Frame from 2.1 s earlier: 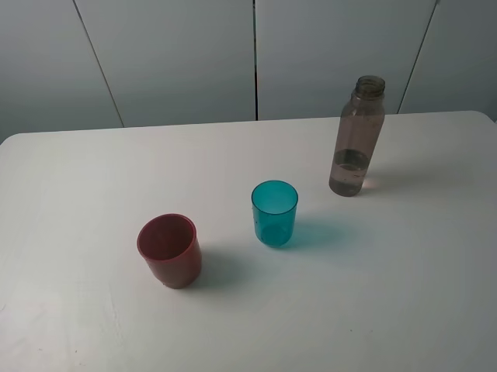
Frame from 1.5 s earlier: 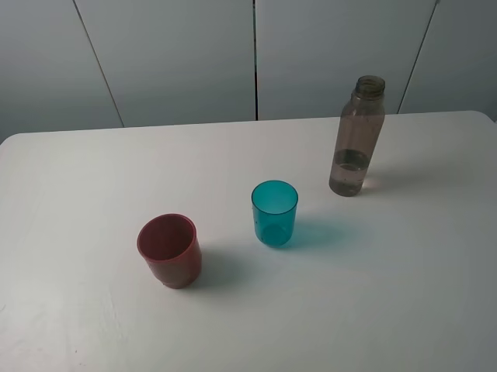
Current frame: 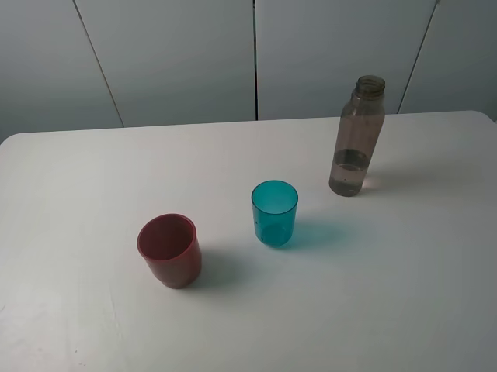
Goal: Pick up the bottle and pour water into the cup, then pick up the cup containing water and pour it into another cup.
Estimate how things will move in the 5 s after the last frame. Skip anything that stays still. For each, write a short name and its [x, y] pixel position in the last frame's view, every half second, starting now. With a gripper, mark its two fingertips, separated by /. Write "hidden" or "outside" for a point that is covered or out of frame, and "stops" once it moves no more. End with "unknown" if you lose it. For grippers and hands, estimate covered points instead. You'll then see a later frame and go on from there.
smoky transparent bottle: [357, 138] [357, 138] [357, 138] [357, 138] [357, 138] [357, 138] [353, 137] [358, 134] [364, 131] [370, 127] [365, 143]
black robot gripper: outside [394, 76]/[419, 73] [353, 140]/[379, 143] [341, 146]/[359, 139] [328, 151]/[339, 134] [315, 157]/[318, 130] [315, 156]/[326, 129] [326, 164]/[330, 132] [337, 172]/[335, 135] [347, 180]/[339, 138] [345, 187]/[343, 141]

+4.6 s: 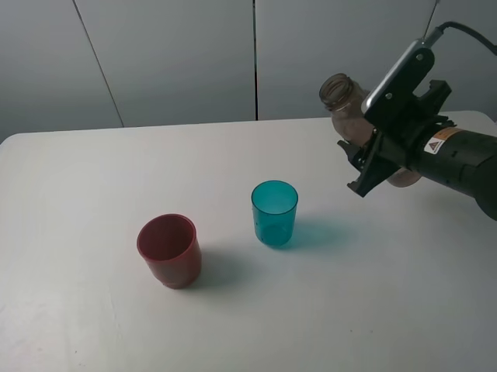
smoky transparent bottle: [370, 132] [363, 147] [359, 156] [357, 148] [352, 141] [350, 139] [351, 132] [351, 129] [350, 125] [349, 121] [346, 117]
black robot gripper: [348, 185]/[339, 143] [344, 188]/[345, 140] [342, 189]/[349, 136] [344, 180]/[348, 126] [342, 172]/[341, 115] [343, 169]/[333, 114] [346, 162]/[331, 109] [347, 158]/[329, 108] [348, 154]/[325, 105] [348, 151]/[321, 102] [347, 148]/[317, 100]

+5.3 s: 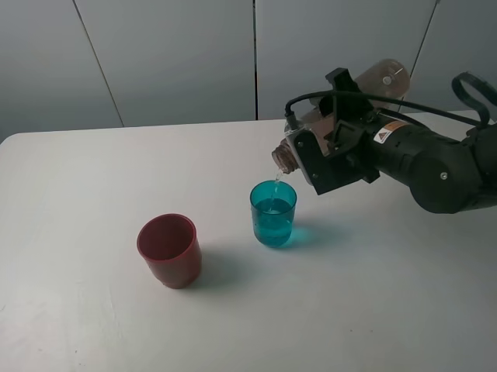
smoky transparent bottle: [344, 115] [342, 115] [340, 117] [341, 120] [342, 108] [345, 77] [360, 87] [345, 101] [340, 112] [339, 119] [341, 120]
black robot gripper: [346, 146]/[315, 99] [344, 145]/[312, 98] [344, 147]/[311, 100] [345, 151]/[310, 104] [337, 143]/[311, 101] [321, 124]/[314, 90] [327, 112]/[332, 86] [316, 123]/[318, 97] [312, 134]/[311, 108] [312, 126]/[307, 100] [314, 82]/[317, 67]

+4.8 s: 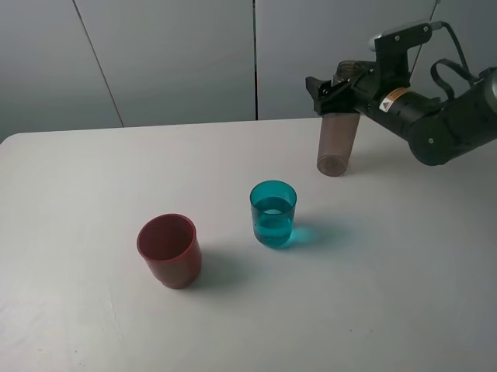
black robot gripper: [315, 106]/[307, 80] [313, 51]/[333, 50] [325, 114]/[360, 100] [337, 176]/[387, 150] [324, 216]/[370, 182] [298, 237]/[331, 193] [282, 237]/[308, 191] [269, 231]/[292, 186] [263, 227]/[282, 185] [260, 226]/[277, 185] [254, 231]/[271, 188]

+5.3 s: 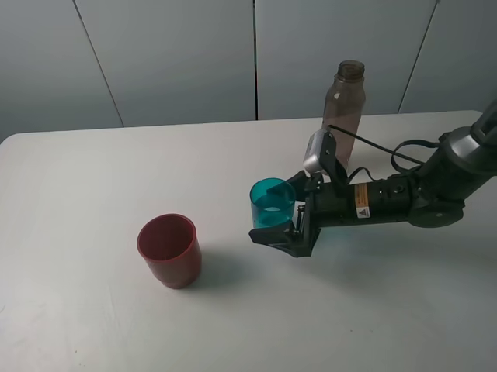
teal transparent cup: [273, 212] [273, 215] [272, 213] [270, 202] [264, 199] [256, 198] [248, 189] [235, 175] [219, 173] [211, 176] [205, 186]
black robot gripper: [249, 234]/[266, 191] [249, 226]/[262, 198] [248, 225]/[262, 195] [246, 214]/[260, 183] [239, 211]/[253, 180] [231, 212]/[246, 179] [223, 205]/[239, 170] [213, 197]/[229, 158] [201, 204]/[212, 158] [198, 208]/[204, 158] [197, 218]/[197, 166]

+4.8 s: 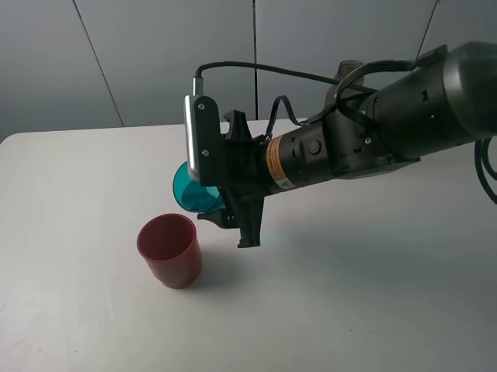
teal transparent cup: [207, 184] [201, 179] [196, 168] [190, 166] [186, 166] [181, 161] [179, 172] stops
black robot gripper: [197, 216]/[200, 165] [195, 212]/[194, 160] [190, 200]/[188, 148] [189, 199]/[182, 147] [187, 198]/[175, 147] [184, 193]/[169, 142] [187, 203]/[164, 154] [191, 204]/[161, 158] stops

